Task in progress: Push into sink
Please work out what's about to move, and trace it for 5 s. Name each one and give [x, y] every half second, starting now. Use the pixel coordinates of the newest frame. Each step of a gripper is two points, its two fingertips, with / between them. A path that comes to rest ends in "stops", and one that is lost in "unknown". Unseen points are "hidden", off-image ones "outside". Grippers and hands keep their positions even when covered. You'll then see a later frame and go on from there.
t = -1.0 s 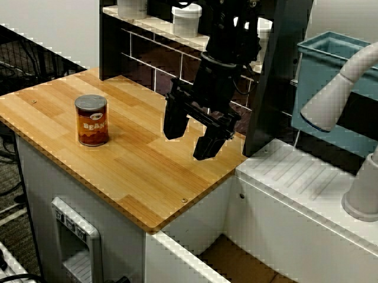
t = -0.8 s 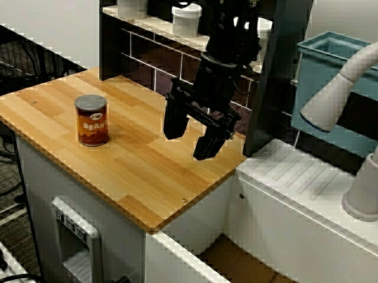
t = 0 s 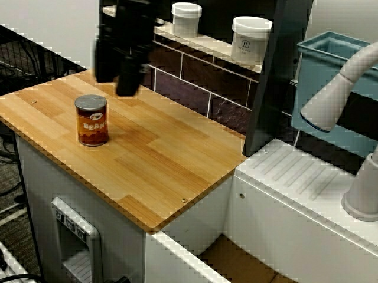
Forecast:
orange can of beans: [92, 120] [92, 120] [92, 120] [92, 120] [92, 120] [97, 122] [115, 128] [125, 132] [153, 142] [185, 152] [192, 154]
black robot gripper: [105, 80]/[125, 94] [75, 82]/[71, 94] [53, 80]/[40, 90] [63, 90]/[52, 99] [73, 102]/[61, 111] [77, 116]/[65, 125] [97, 125]/[85, 133] [101, 134]/[89, 139] [124, 146]/[112, 150] [151, 159]/[139, 163] [147, 148]/[138, 148]

